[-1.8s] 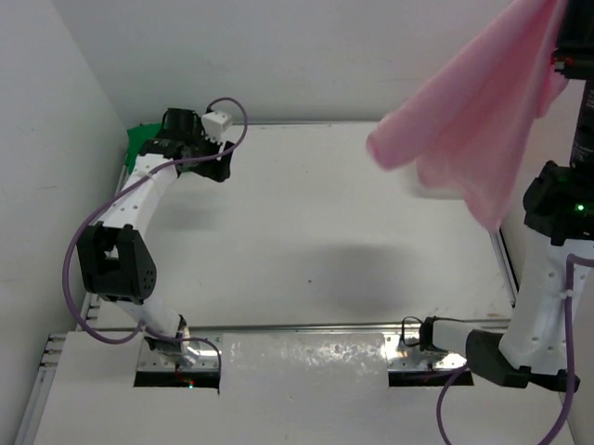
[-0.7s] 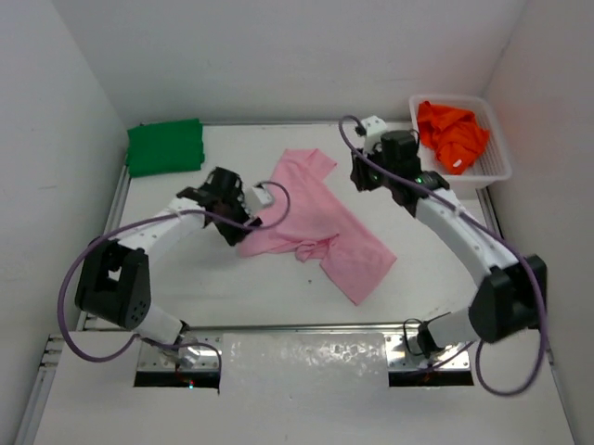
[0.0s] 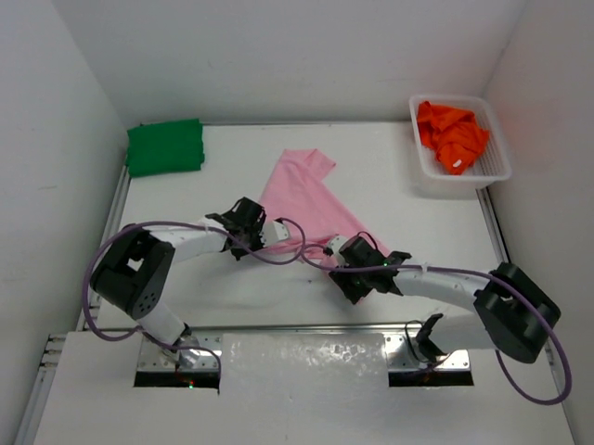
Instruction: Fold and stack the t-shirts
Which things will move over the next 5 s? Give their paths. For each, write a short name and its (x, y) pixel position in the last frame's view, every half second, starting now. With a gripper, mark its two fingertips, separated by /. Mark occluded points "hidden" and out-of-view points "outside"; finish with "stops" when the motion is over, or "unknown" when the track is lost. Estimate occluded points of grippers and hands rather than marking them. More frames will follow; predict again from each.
pink t-shirt: (314, 222) (303, 215) (306, 215) (295, 199) (290, 199) (284, 198) (284, 198) (284, 198) (285, 198) (286, 199) (288, 202)
robot's left gripper: (245, 248)/(245, 250) (222, 207)/(223, 209) (181, 126)/(183, 128) (151, 126)/(154, 128) (191, 145)/(192, 147) (206, 146)/(215, 152) (172, 131)/(202, 149) (174, 231)/(183, 249) (173, 221)/(185, 243) (184, 231)/(185, 233) (191, 236)/(192, 238)
robot's right gripper: (347, 294)/(358, 283) (362, 270)/(363, 269) (408, 178)/(409, 178) (437, 132)/(438, 132) (364, 118)/(365, 117) (352, 129)/(359, 127) (358, 127)/(391, 122) (351, 254)/(354, 254) (323, 260)/(332, 263) (334, 257)/(334, 257) (374, 276)/(375, 277)

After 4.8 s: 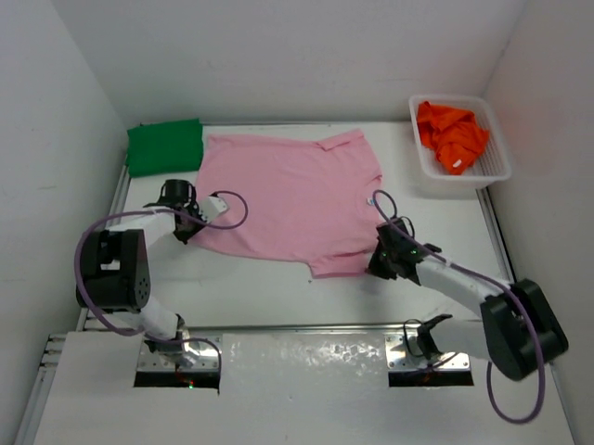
robot's left gripper: (188, 233)/(189, 235) (194, 250)/(195, 252) (192, 251)/(193, 253) (191, 251)/(192, 253) (190, 251)/(192, 253) (183, 254)/(184, 255) (186, 220)/(187, 222) (194, 200)/(196, 201) (195, 201)/(197, 203) (180, 181)/(196, 187) (190, 222)/(207, 226)
robot's right gripper: (367, 270)/(367, 270) (365, 279)/(383, 282) (364, 278)/(367, 278) (359, 270)/(379, 272) (366, 275)/(367, 275) (379, 285)/(379, 285) (381, 228)/(382, 228) (375, 201)/(376, 201) (372, 189)/(372, 189) (371, 190)/(389, 188) (378, 237)/(397, 238)

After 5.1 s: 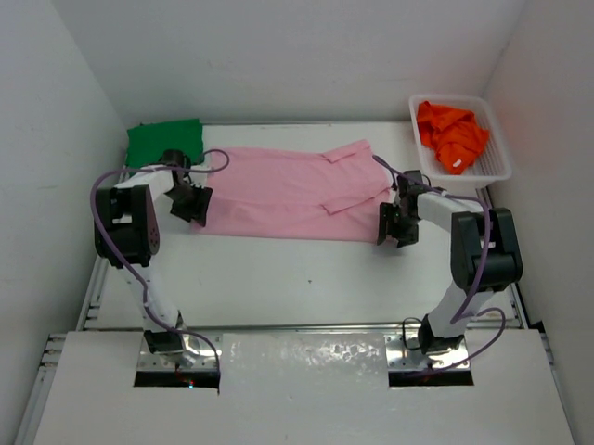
pink t-shirt: (293, 193) (292, 191) (292, 191) (295, 208) (297, 236) stops
robot's left gripper: (193, 221)/(205, 224) (201, 220)/(203, 221) (200, 220)/(202, 221) (195, 234)/(197, 235) (174, 278)/(189, 286) (170, 185)/(187, 190) (192, 197)/(209, 197) (206, 200)/(211, 200) stops
robot's right gripper: (378, 242)/(397, 245) (372, 232)/(389, 236) (380, 230)/(393, 237) (390, 241)/(391, 242) (395, 282)/(410, 291) (401, 193)/(411, 195) (363, 189)/(376, 190) (361, 182)/(373, 184) (367, 179)/(369, 179) (363, 173)/(374, 173) (362, 172)/(369, 173)

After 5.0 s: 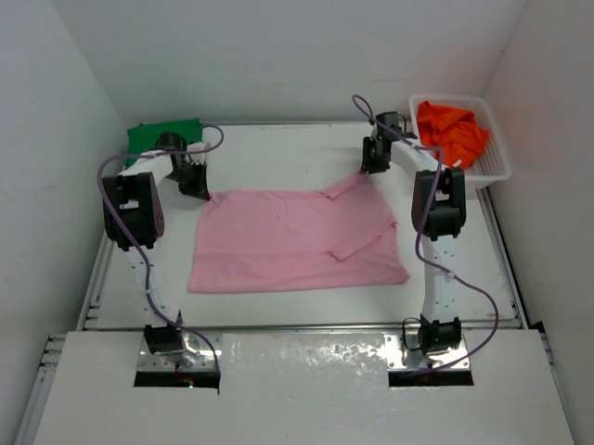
pink t-shirt: (298, 238) (297, 239) (294, 244) (291, 250) stops
robot's left gripper: (210, 198)/(211, 198) (205, 194)/(206, 194) (195, 198)/(197, 199) (193, 229)/(194, 230) (183, 236)/(191, 242) (188, 210)/(200, 220) (193, 226)/(202, 231) (199, 231)/(201, 231) (192, 239)/(194, 241) (191, 182)/(205, 193) (286, 187)/(293, 203)
robot's right gripper: (362, 172)/(369, 172) (368, 176)/(369, 176) (379, 198)/(380, 198) (377, 231)/(377, 231) (376, 230)/(377, 230) (375, 231)/(376, 231) (376, 231)/(377, 231) (377, 231)/(377, 231) (378, 233)/(378, 233) (371, 221)/(372, 221) (359, 203)/(359, 203)

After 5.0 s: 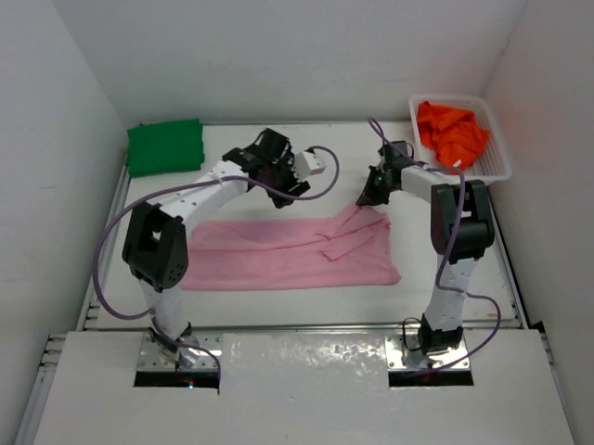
robot's left gripper: (286, 187)/(293, 204) (329, 226)/(332, 241) (332, 226)/(333, 230) (334, 225)/(335, 230) (333, 227)/(334, 229) (334, 234)/(334, 236) (330, 251)/(330, 253) (322, 255)/(321, 265) (324, 252)/(324, 265) (326, 258)/(326, 261) (325, 253)/(324, 268)
robot's right gripper: (359, 203)/(359, 203) (356, 200)/(356, 201) (355, 200)/(356, 201) (356, 202)/(356, 202) (360, 203)/(361, 203) (370, 235)/(370, 235) (373, 260)/(374, 260) (374, 263)/(382, 265) (383, 216)/(394, 217) (386, 217)/(386, 218) (376, 205)/(386, 205)

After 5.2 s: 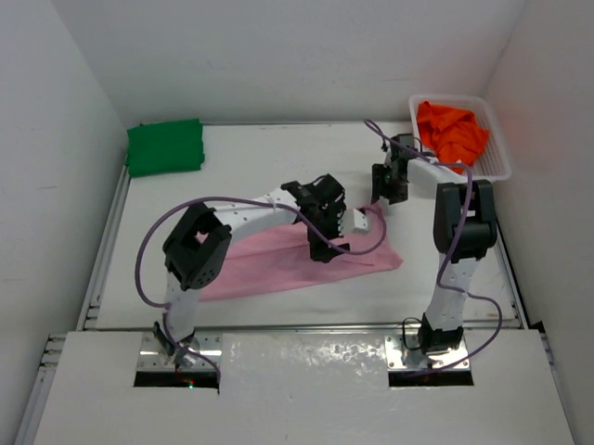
pink t-shirt: (293, 254) (293, 254) (293, 254) (281, 241) (274, 216) (274, 216) (274, 216) (274, 216) (274, 216) (286, 221) (295, 229)
robot's left gripper: (327, 234)/(328, 262) (227, 186)/(233, 193) (184, 239)/(201, 248) (178, 247)/(195, 259) (200, 258)/(215, 275) (204, 252)/(223, 272) (187, 225)/(213, 245) (170, 223)/(202, 240) (158, 225)/(193, 238) (175, 229)/(203, 245) (243, 230)/(254, 259)
robot's right gripper: (374, 201)/(389, 202) (395, 212)/(405, 213) (389, 263)/(405, 267) (379, 232)/(379, 232) (345, 148)/(358, 152) (347, 162)/(364, 167) (284, 294)/(299, 293) (258, 289)/(272, 292) (259, 294)/(261, 295) (296, 301)/(297, 301) (329, 306)/(332, 307)

